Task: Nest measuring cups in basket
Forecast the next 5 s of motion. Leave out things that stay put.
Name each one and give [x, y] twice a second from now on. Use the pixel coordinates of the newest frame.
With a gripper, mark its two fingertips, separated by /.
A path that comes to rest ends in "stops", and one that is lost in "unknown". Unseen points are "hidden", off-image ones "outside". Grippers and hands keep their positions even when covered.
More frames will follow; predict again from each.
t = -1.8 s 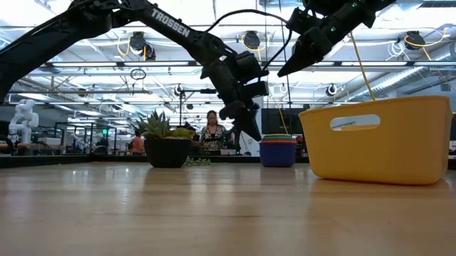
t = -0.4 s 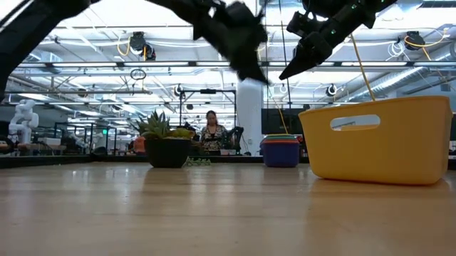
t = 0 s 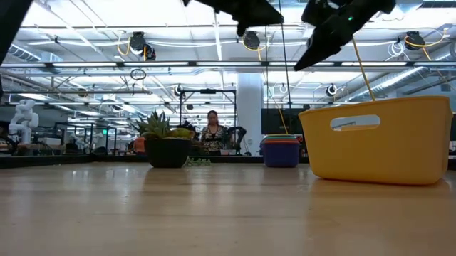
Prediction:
robot's left gripper: [284, 20]/[285, 19] [247, 11]/[247, 10] [233, 57]/[234, 56] [198, 79]/[199, 78] [199, 72]/[199, 72] [204, 58]/[204, 57] [205, 57]/[206, 57] [205, 62]/[206, 63] [199, 70]/[200, 70] stops
robot's right gripper: [292, 69]/[292, 69] [295, 49]/[295, 49] [263, 94]/[270, 96] [262, 114]/[274, 119] [261, 124]/[275, 131] [262, 126]/[277, 132] [256, 125]/[275, 131] [252, 128]/[272, 133] [256, 141]/[277, 145] [257, 143]/[278, 145] [257, 146]/[278, 148]

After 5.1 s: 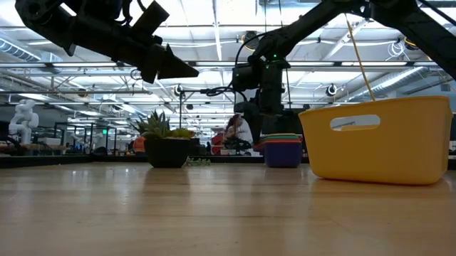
stack of colorful measuring cups: [281, 151] [281, 151] [282, 151] [282, 151] [284, 149] [296, 146] [295, 132] [300, 94] [315, 60] [369, 66] [365, 82]
robot's left gripper: [199, 73]/[199, 73] [200, 72]/[200, 73] [200, 73]/[200, 73] [200, 73]/[200, 74] [200, 73]/[200, 74] [200, 74]/[200, 74] [200, 75]/[200, 75] [199, 76]/[200, 77] [198, 80]/[199, 80] [191, 98]/[191, 98] [180, 111]/[179, 112]
robot's right gripper: [257, 146]/[278, 147] [258, 146]/[279, 147] [258, 151]/[278, 151] [259, 151]/[277, 151] [262, 154]/[275, 154] [272, 162]/[281, 161] [273, 147]/[280, 146] [270, 113]/[277, 114] [282, 83]/[293, 84] [332, 88]/[347, 87] [337, 98]/[355, 97]

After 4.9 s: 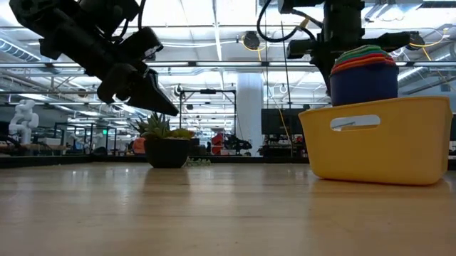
stack of colorful measuring cups: [364, 80] [368, 88] [370, 103] [372, 129] [373, 145] stops
robot's left gripper: [179, 113]/[178, 114] [178, 99]/[177, 99] [177, 95]/[177, 96] [175, 95]/[174, 95] [172, 100]/[171, 101] [168, 105]/[167, 106] [166, 108]/[165, 109] [166, 109]/[165, 110] [166, 109]/[165, 110] [169, 100]/[168, 100] [113, 9]/[112, 8]
robot's right gripper: [337, 99]/[354, 98] [347, 99]/[367, 98] [360, 116]/[381, 114] [367, 141]/[389, 139] [367, 145]/[389, 143] [361, 145]/[394, 143] [366, 143]/[400, 139] [367, 136]/[401, 132] [364, 119]/[398, 117] [293, 52]/[310, 63] outside

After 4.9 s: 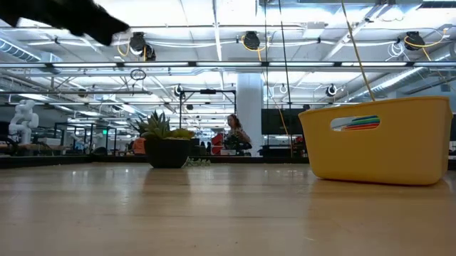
robot's left gripper: [132, 32]/[131, 31] outside [120, 14]/[119, 13] [129, 54]/[128, 53] [131, 62]/[131, 61] [135, 75]/[135, 74] [128, 72]/[128, 72] [122, 77]/[122, 77] [115, 61]/[115, 61] [103, 53]/[103, 53] [102, 59]/[101, 58]
robot's right gripper: outside outside [359, 26]/[352, 38] [348, 54]/[346, 63] [342, 67]/[341, 74] [342, 71]/[342, 72] [346, 78]/[346, 78] [347, 77]/[347, 77] [350, 73]/[350, 73] [353, 64]/[353, 64] [356, 75]/[356, 75]

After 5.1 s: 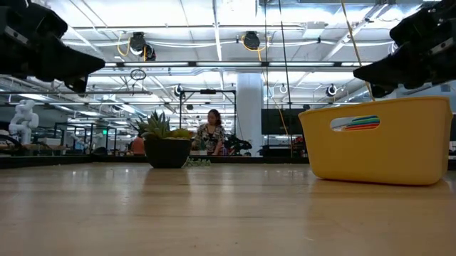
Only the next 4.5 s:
robot's right gripper: [357, 82]/[357, 82] [357, 73]/[357, 73] [354, 73]/[354, 73] [354, 70]/[354, 70] stops

